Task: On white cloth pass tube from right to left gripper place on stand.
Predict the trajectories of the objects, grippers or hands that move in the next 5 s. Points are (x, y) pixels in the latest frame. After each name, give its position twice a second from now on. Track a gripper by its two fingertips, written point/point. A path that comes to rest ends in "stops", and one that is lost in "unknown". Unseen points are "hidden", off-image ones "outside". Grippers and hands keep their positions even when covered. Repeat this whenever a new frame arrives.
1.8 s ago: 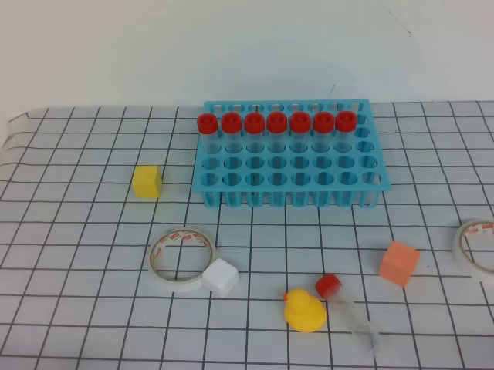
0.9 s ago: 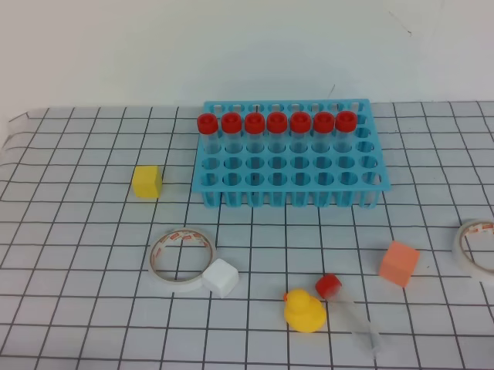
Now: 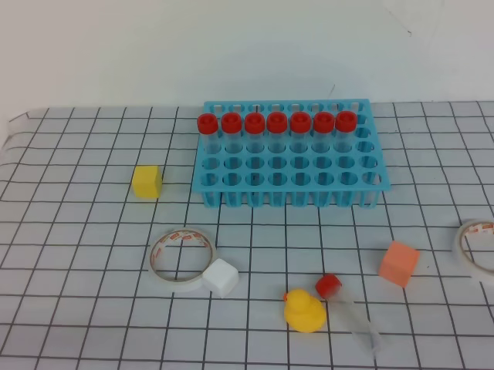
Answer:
clear tube with red cap: (351, 314) (351, 314) (351, 314) (351, 314) (351, 314) (351, 314) (350, 316) (344, 319) (288, 275) (171, 215) (76, 168)
yellow rubber duck: (305, 311) (305, 311) (305, 311) (305, 311) (305, 311) (305, 311) (305, 311) (296, 320) stops
left gripper: outside outside outside outside outside (57, 354)/(47, 345) (57, 355)/(47, 346) (58, 358)/(48, 350) (55, 327)/(41, 317) (45, 253)/(19, 241) (42, 191)/(1, 177)
right gripper: outside outside outside outside outside (398, 342)/(425, 330) (361, 349)/(391, 339) (355, 350)/(376, 335) (298, 303)/(316, 285) (180, 246)/(195, 217) (85, 202)/(98, 164)

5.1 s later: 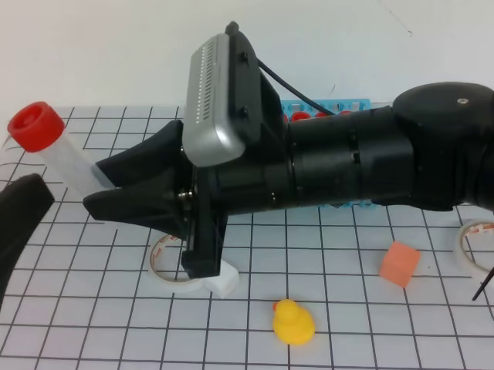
clear tube with red cap: (75, 170) (83, 203) (79, 206) (79, 206) (123, 169) (168, 132) (213, 91) (212, 81) (192, 78) (228, 107) (278, 144)
left gripper: (47, 187)/(0, 174) (54, 160)/(0, 154) (75, 166)/(22, 146) (79, 167)/(38, 147) (124, 137)/(87, 114) (168, 108)/(136, 82) (217, 65)/(191, 41) (218, 56)/(194, 35) (201, 55)/(175, 36) (239, 82)/(215, 66) (291, 116)/(270, 103)
right gripper: (84, 203)/(96, 164) (90, 238)/(97, 197) (90, 242)/(96, 200) (90, 240)/(96, 198) outside outside outside outside outside outside outside

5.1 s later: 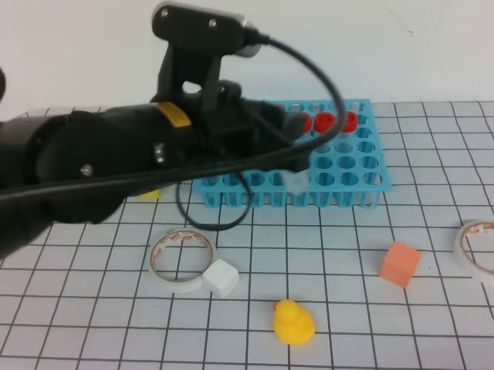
clear tube with red cap: (288, 152) (344, 143) (362, 105) (363, 94) (367, 105) (372, 115) (374, 126) (368, 126) (369, 134) (369, 138) (368, 141)
left gripper: (301, 123)/(281, 111) (367, 125)/(341, 110) (386, 82)/(360, 68) (386, 72)/(361, 59) (391, 84)/(367, 71) (397, 95)/(372, 82) (399, 106)/(376, 92) (389, 106)/(367, 92) (390, 116)/(367, 103) (396, 89)/(365, 74) (405, 40)/(361, 22)

